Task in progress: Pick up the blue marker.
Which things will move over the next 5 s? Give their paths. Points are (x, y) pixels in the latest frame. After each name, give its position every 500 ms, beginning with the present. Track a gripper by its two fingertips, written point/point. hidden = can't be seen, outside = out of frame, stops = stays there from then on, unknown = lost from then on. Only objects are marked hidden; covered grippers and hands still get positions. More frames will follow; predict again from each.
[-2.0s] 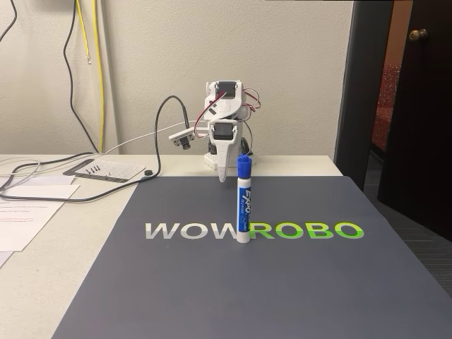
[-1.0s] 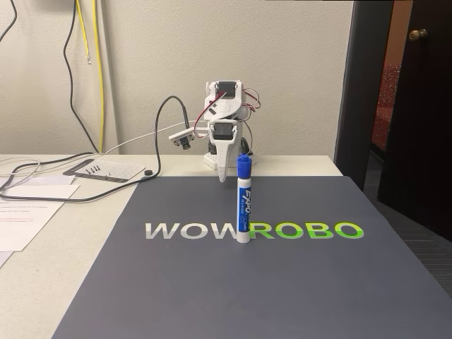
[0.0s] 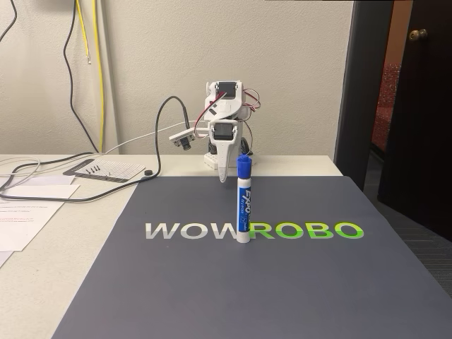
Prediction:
gripper: (222, 180)/(221, 180) (224, 180)/(224, 180) (234, 170)/(234, 170) (239, 161)/(236, 161) (240, 158)/(228, 158) (244, 171)/(218, 172) (262, 164)/(230, 168) (271, 174)/(238, 179) (274, 179)/(242, 184) (271, 188)/(239, 192) (267, 191)/(249, 193)

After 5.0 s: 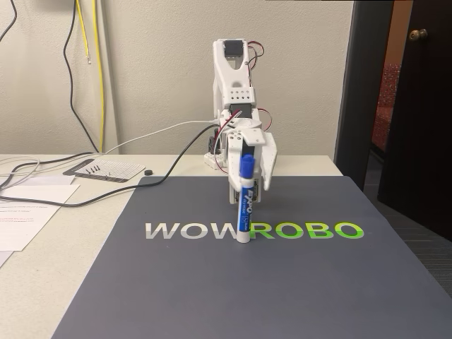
blue Expo marker: (246, 200) (248, 197) (251, 194) (249, 198) (242, 210) (237, 215) (236, 215) (237, 215) (237, 215) (237, 215) (233, 215)
gripper: (267, 191)/(249, 193) (264, 190)/(264, 190) (265, 194)/(249, 196) (261, 191)/(240, 191) (256, 183)/(239, 182) (241, 177)/(229, 175) (235, 179)/(229, 176) (237, 188)/(242, 186) (231, 192)/(240, 190) (227, 206)/(242, 205) (228, 217)/(241, 216)

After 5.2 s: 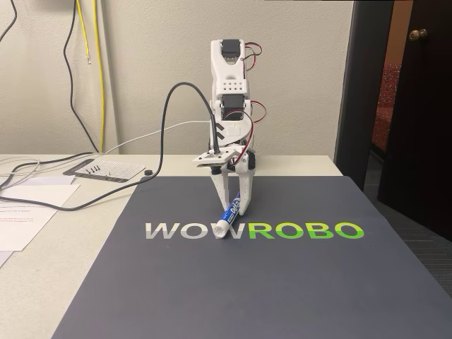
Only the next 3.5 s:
blue Expo marker: (230, 214) (236, 194) (243, 150) (242, 131) (237, 131) (236, 140) stops
gripper: (231, 217)/(237, 216) (239, 198)/(244, 197) (249, 151)/(252, 149) (253, 130)/(253, 128) (243, 138)/(242, 136) (242, 150)/(241, 148) (241, 147)/(241, 145) (241, 145)/(240, 143)

